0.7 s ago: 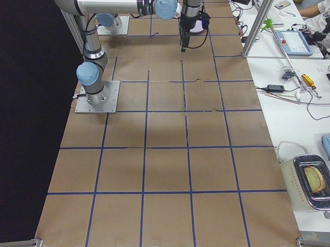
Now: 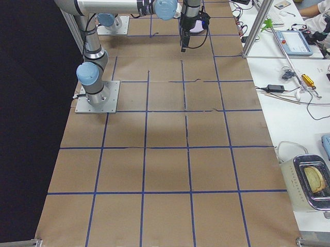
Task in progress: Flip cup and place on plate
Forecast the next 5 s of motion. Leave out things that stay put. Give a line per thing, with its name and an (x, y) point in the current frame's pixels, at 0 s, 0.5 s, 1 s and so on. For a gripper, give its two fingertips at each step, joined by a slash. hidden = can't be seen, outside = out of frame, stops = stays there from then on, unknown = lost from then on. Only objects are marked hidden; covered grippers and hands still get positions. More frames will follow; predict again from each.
right gripper: outside outside outside outside (173, 4)/(179, 2) (173, 7)/(180, 5) (173, 10)/(181, 7) stops

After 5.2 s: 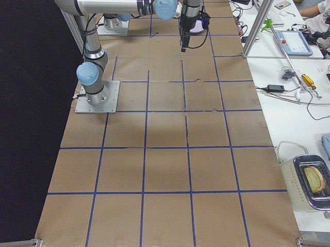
white cup: (177, 9) hidden hidden hidden hidden (196, 21) (196, 22) stops
right gripper: (174, 10)/(180, 8) (180, 9)/(184, 6) (185, 7)/(188, 5) (189, 8)/(191, 7) (192, 13)/(193, 14) (194, 18)/(196, 20) (195, 20)/(196, 24) (195, 22)/(196, 25) (194, 19)/(195, 23) (192, 14)/(193, 18) (191, 10)/(192, 14)

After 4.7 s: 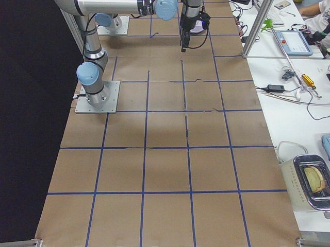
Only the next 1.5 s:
right gripper: (192, 12)/(193, 16) (191, 9)/(192, 13) (190, 6)/(191, 10) (190, 3)/(191, 7)

